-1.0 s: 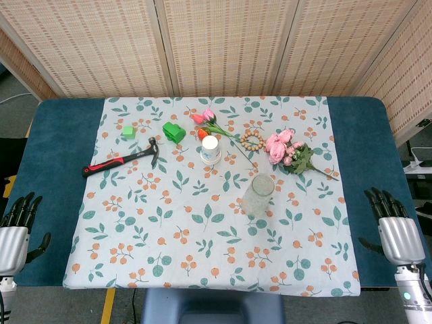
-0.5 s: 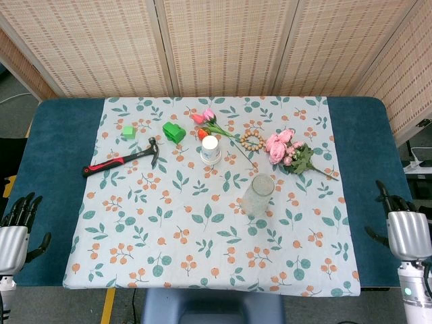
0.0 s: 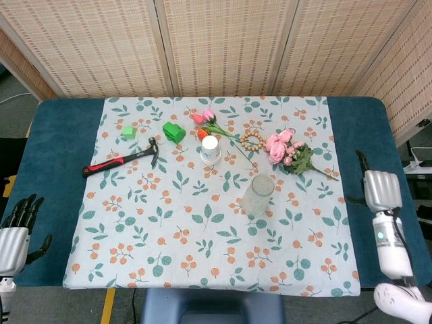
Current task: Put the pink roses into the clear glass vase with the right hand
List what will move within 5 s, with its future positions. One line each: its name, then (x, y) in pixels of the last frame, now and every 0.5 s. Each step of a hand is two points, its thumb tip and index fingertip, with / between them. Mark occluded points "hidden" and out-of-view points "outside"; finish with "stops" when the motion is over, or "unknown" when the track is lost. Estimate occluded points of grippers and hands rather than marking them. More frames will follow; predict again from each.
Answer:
pink rose bouquet: (291, 153) (291, 153) (291, 153) (288, 153) (281, 153) (282, 144) (271, 157) (272, 155) (264, 157) (257, 157) (250, 150)
left robot hand: (50, 235)/(43, 198) (53, 236)/(46, 199) (54, 237)/(48, 200) (56, 238)/(51, 201) (58, 239)/(53, 202) stops
right robot hand: (348, 198)/(357, 151) (309, 178)/(321, 138) (300, 172)/(312, 137) (295, 165)/(301, 144) (286, 162)/(290, 142) (289, 158)/(294, 130) (282, 176)/(285, 148) (269, 175)/(276, 153) (263, 174)/(270, 155) (256, 175)/(263, 155) (249, 170)/(257, 150)

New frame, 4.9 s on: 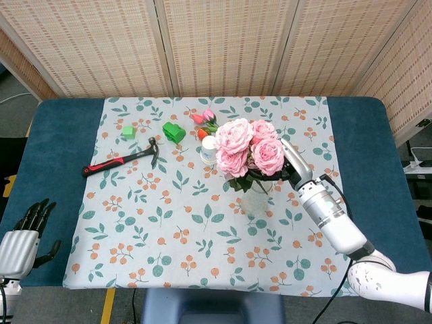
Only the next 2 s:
pink rose bouquet: (249, 152) (254, 144) (246, 152) stops
right robot hand: (248, 171)/(256, 151) (252, 164)/(261, 144) (254, 176)/(260, 136) (275, 189)/(279, 147) (305, 198)/(306, 169)

